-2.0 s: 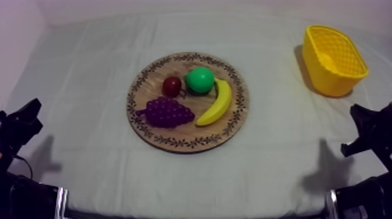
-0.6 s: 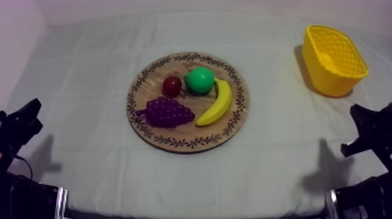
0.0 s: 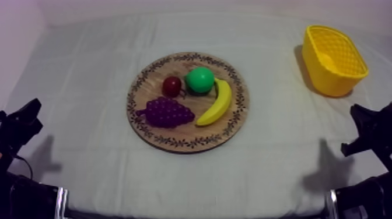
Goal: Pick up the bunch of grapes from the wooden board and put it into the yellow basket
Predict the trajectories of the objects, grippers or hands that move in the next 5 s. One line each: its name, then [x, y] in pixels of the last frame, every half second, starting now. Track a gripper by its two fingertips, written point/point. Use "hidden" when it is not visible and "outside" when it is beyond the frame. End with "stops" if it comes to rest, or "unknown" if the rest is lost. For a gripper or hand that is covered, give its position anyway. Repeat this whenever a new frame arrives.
robot's right gripper: [356, 111]/[357, 111] [354, 103]/[354, 103] [348, 50]/[348, 49] outside [223, 0]/outside [177, 37]/[178, 36] [164, 59]/[164, 59] [159, 81]/[168, 50] [163, 105]/[171, 61] [166, 122]/[171, 84] [163, 124]/[168, 95]

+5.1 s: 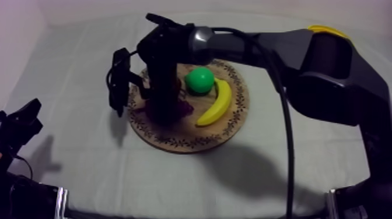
purple bunch of grapes: [165, 110] [184, 86] [227, 65] [286, 45] [345, 25] [348, 34] [338, 54] [333, 64] [333, 66] stops
robot's right gripper: [164, 120]/[168, 95] [181, 106]/[184, 78] [230, 42]/[242, 16] [303, 0]/outside [345, 15]/[368, 17] [333, 32]/[355, 32] [328, 45]/[349, 44] [328, 41]/[353, 39] [353, 28]/[379, 27] [372, 49]/outside [369, 81]/[382, 79]

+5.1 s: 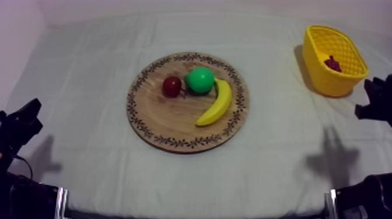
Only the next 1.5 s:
robot's right gripper: [369, 86]/[378, 84] [368, 102]/[368, 102] [363, 111]/[365, 111] [364, 112]/[364, 111]

